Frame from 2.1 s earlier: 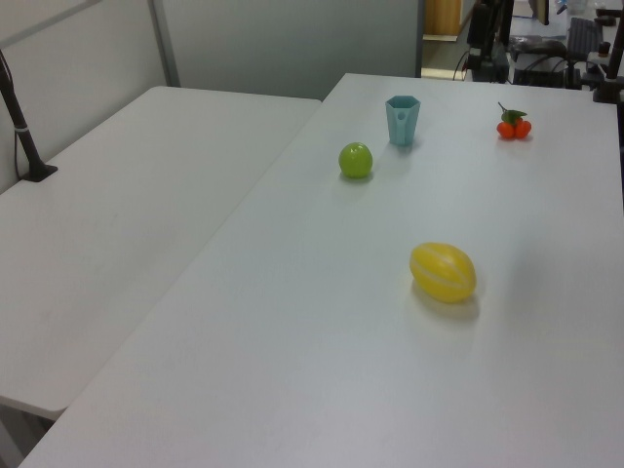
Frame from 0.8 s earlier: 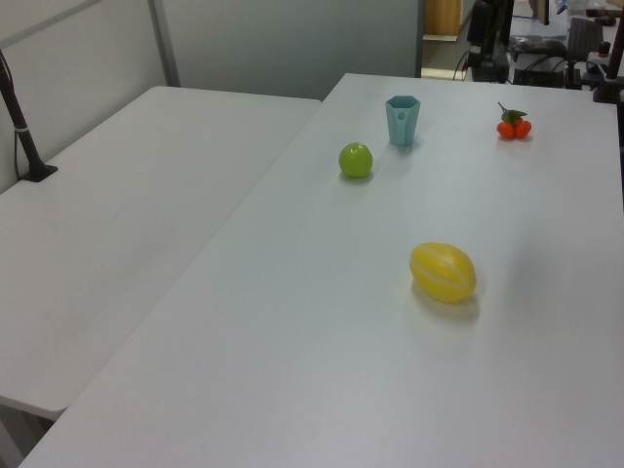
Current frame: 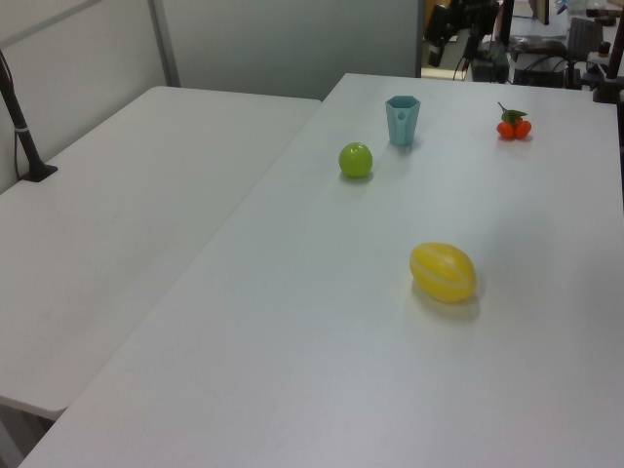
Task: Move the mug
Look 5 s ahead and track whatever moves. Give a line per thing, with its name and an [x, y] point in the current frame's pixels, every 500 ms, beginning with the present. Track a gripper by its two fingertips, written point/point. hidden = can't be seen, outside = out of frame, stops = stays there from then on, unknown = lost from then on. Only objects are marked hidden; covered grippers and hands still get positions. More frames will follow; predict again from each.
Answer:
teal hexagonal mug: [403, 121] [403, 121] [403, 121] [403, 121] [403, 121] [403, 121] [403, 121] [406, 120] [408, 118] [407, 116] [404, 101]
black robot gripper: [432, 66]/[464, 70] [408, 59]/[452, 65] [400, 80]/[440, 88] [397, 97]/[435, 105] [394, 117]/[430, 125] [390, 128]/[424, 134] [390, 134]/[418, 137] [399, 136]/[414, 137] [402, 137]/[412, 137] [401, 135]/[412, 135] [399, 120]/[409, 120]

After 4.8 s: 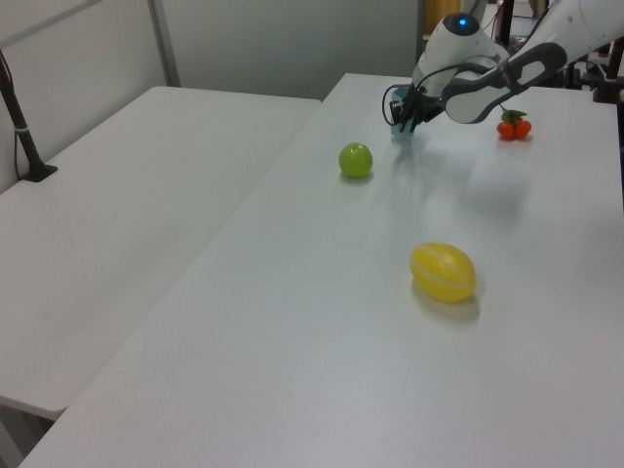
teal hexagonal mug: [406, 113] [400, 78] [401, 70] [415, 85] [442, 129] [457, 160] [467, 174] [474, 176] [480, 178] [485, 180] [487, 180]
black robot gripper: [401, 132]/[410, 132] [397, 98]/[407, 98] [404, 88]/[413, 87] [427, 97]/[434, 94] [464, 133]/[468, 128] [481, 165]/[483, 160] [493, 181]/[495, 175] [500, 186]/[501, 179] [510, 195]/[506, 183] [517, 201]/[509, 179] [521, 160]/[513, 138]

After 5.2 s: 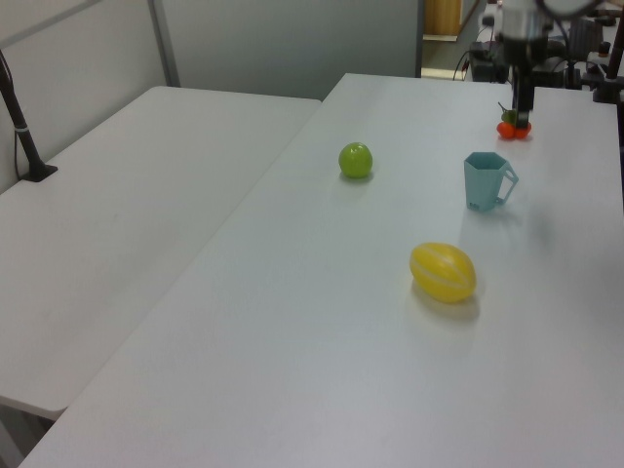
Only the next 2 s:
black robot gripper: [522, 128]/[515, 109] [519, 80]/[513, 68] [500, 81]/[505, 67] [471, 81]/[487, 71] [468, 80]/[484, 72]

